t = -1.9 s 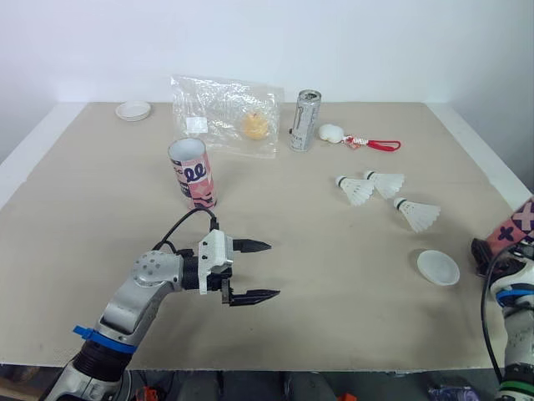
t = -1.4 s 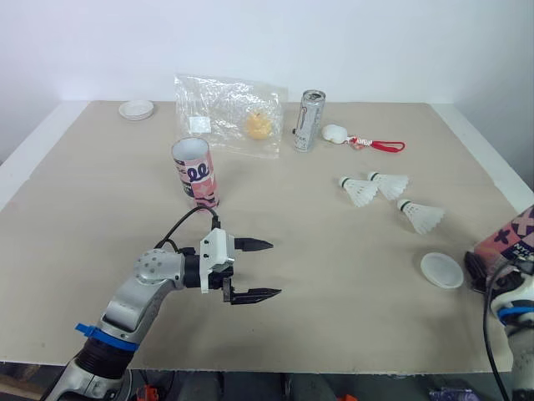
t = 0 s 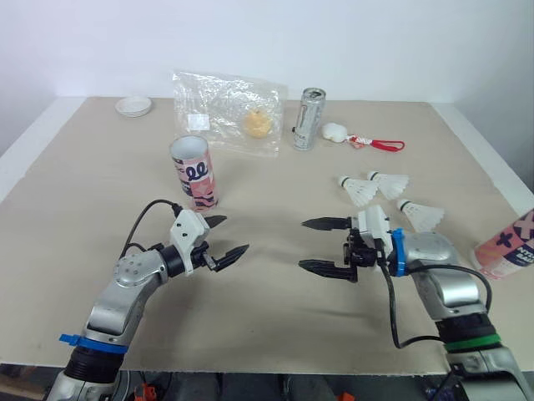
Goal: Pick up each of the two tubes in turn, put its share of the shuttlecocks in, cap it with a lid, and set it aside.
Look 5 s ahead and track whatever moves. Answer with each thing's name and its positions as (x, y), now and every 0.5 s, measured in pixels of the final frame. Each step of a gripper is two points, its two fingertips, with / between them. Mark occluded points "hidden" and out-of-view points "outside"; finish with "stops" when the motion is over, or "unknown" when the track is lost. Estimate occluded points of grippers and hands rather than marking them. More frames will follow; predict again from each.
pink tube with navy lettering: (194, 172) (194, 172) (194, 172) (195, 171) (199, 168) (201, 174) (261, 214) (276, 221) (278, 218) (271, 219) (272, 220)
white shuttlecock: (357, 190) (357, 190) (357, 190) (357, 190) (357, 190) (357, 190) (357, 190) (357, 190) (357, 190) (350, 185) (347, 159)
left gripper: (227, 217)/(249, 245) (212, 208)/(238, 228) (197, 199)/(226, 211) (186, 191)/(218, 197) (188, 188)/(224, 193) (188, 191)/(223, 200) (252, 216)/(253, 250) (262, 226)/(259, 262) (264, 224)/(260, 259) (259, 224)/(255, 260) (259, 224)/(256, 260)
right gripper: (298, 263)/(301, 223) (288, 251)/(294, 214) (279, 239)/(286, 205) (272, 230)/(281, 198) (273, 231)/(284, 199) (279, 229)/(293, 200) (345, 195)/(383, 189) (335, 192)/(370, 187) (335, 188)/(367, 182) (338, 185)/(352, 181) (336, 167)/(350, 165)

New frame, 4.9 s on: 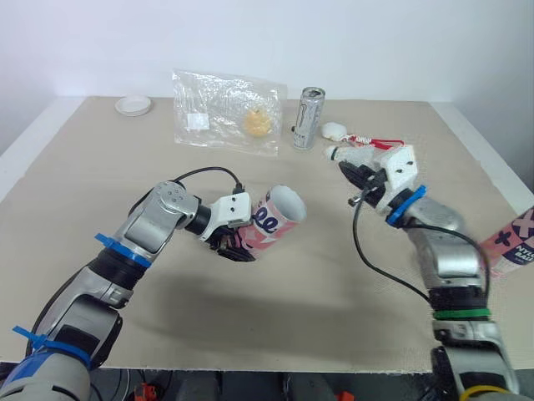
pink tube with navy lettering: (272, 220) (274, 220) (275, 219) (274, 218) (275, 218) (279, 218) (282, 218) stops
white shuttlecock: (351, 157) (332, 167) (305, 191) hidden hidden hidden hidden hidden hidden hidden hidden
white shuttlecock: hidden (420, 215) hidden (420, 215) (420, 215) (420, 215) (420, 215) (420, 212) (422, 208) (372, 194) (316, 189)
left gripper: (259, 224)/(255, 260) (260, 224)/(257, 259) (261, 224)/(258, 259) (260, 223)/(257, 258) (260, 222)/(257, 257) (264, 222)/(261, 257) (267, 222)/(264, 257) stops
right gripper: (339, 163)/(352, 164) (326, 184)/(342, 172) (303, 206)/(317, 194) (346, 196)/(371, 173) (388, 205)/(423, 191) (398, 217)/(434, 214) (389, 219)/(424, 217) (392, 216)/(421, 215) (401, 211)/(419, 211) (361, 204)/(376, 197) (315, 206)/(330, 189)

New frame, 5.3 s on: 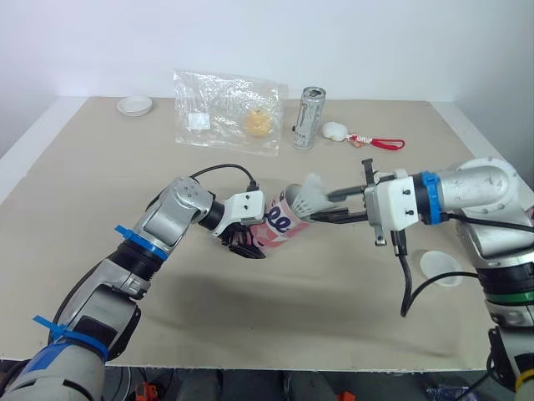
white shuttlecock: (388, 183) (388, 183) (388, 183) (388, 183) (385, 182) (369, 159) (340, 144) (319, 180) (310, 189) (301, 199) (294, 207)
right gripper: (310, 216)/(325, 196) (333, 205)/(355, 191) (356, 193)/(384, 185) (367, 186)/(398, 181) (365, 184)/(387, 179) (362, 167)/(373, 162) (341, 160)/(354, 151) (325, 198)/(338, 184) (315, 198)/(324, 186) (306, 197)/(310, 189) (296, 201)/(296, 194)

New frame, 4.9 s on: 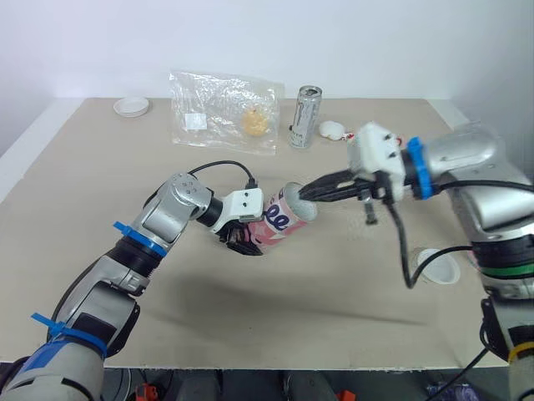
pink tube with navy lettering: (282, 216) (284, 217) (283, 217) (286, 213) (293, 211) (298, 216) (296, 218) (295, 225) stops
white plastic lid: (440, 267) (440, 267) (440, 267) (440, 267) (440, 267) (440, 267) (440, 267) (440, 267) (438, 266) (431, 262) (380, 225)
left gripper: (267, 219)/(264, 254) (268, 220)/(265, 255) (267, 219)/(264, 254) (273, 219)/(273, 252) (286, 220)/(293, 250) (296, 226)/(310, 253) (296, 227)/(311, 255) (293, 234)/(306, 262) (293, 235)/(306, 263) stops
right gripper: (299, 197)/(300, 191) (288, 212)/(285, 205) (286, 214)/(283, 208) (317, 193)/(316, 187) (381, 201)/(384, 194) (420, 233)/(429, 218) (427, 259)/(439, 229) (426, 260)/(431, 231) (423, 256)/(426, 241) (424, 249)/(426, 244) (370, 210)/(371, 204)

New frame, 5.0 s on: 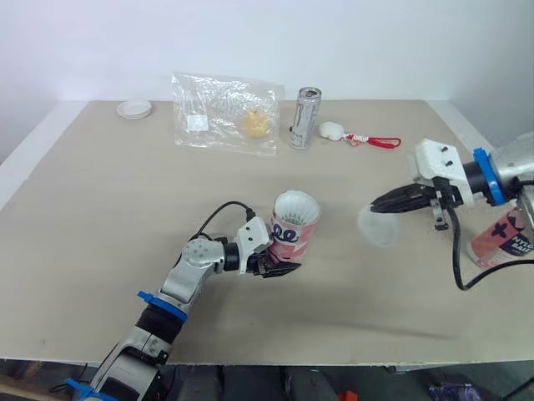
white plastic lid: (380, 225) (330, 193) (303, 202) (298, 204) (298, 203) (298, 203) (297, 203) stops
left gripper: (291, 236)/(302, 265) (292, 236)/(303, 264) (292, 236)/(303, 263) (292, 235)/(303, 263) (292, 235)/(302, 262) (292, 235)/(302, 261) (291, 234)/(301, 261) (291, 234)/(301, 261) (290, 234)/(300, 262) (290, 233)/(299, 261) (282, 230)/(292, 260)
right gripper: (370, 210)/(371, 204) (320, 175)/(320, 168) (292, 186)/(291, 180) (290, 188)/(286, 174) (295, 188)/(288, 163) (298, 187)/(289, 160) (291, 189)/(289, 184) (282, 203)/(281, 197) (283, 207)/(282, 201) (314, 193)/(314, 187) (346, 191)/(348, 179)

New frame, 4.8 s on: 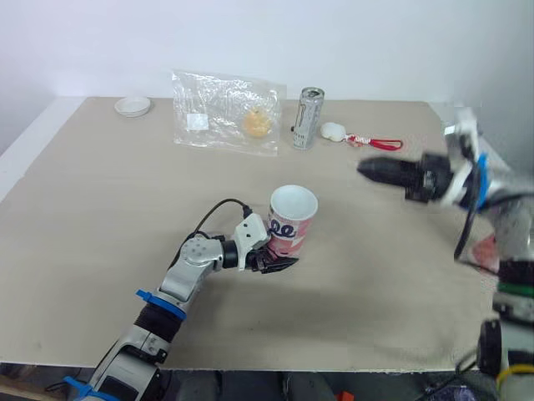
pink tube with navy lettering: (290, 223) (288, 224) (286, 225) (284, 226) (281, 228) (277, 230) (297, 227) (350, 218) (403, 208) (428, 204) (433, 212)
white plastic lid: (294, 202) (291, 202) (289, 202) (286, 203) (283, 205) (279, 208) (301, 205) (360, 196) (419, 187) (448, 183) (454, 190)
left gripper: (289, 231)/(299, 259) (272, 228)/(283, 261) (256, 227)/(267, 265) (242, 236)/(253, 276) (241, 238)/(252, 278) (240, 240)/(251, 280) (241, 239)/(253, 279) (244, 236)/(257, 275) (247, 232)/(261, 271) (250, 231)/(264, 269) (250, 231)/(265, 268)
right gripper: (357, 170)/(360, 164) (328, 223)/(331, 202) (302, 267)/(305, 232) (285, 269)/(288, 234) (273, 269)/(278, 236) (261, 270)/(269, 238) (272, 263)/(285, 235) (316, 245)/(339, 226) (360, 227)/(392, 216) (381, 220)/(417, 212) (383, 229)/(421, 221)

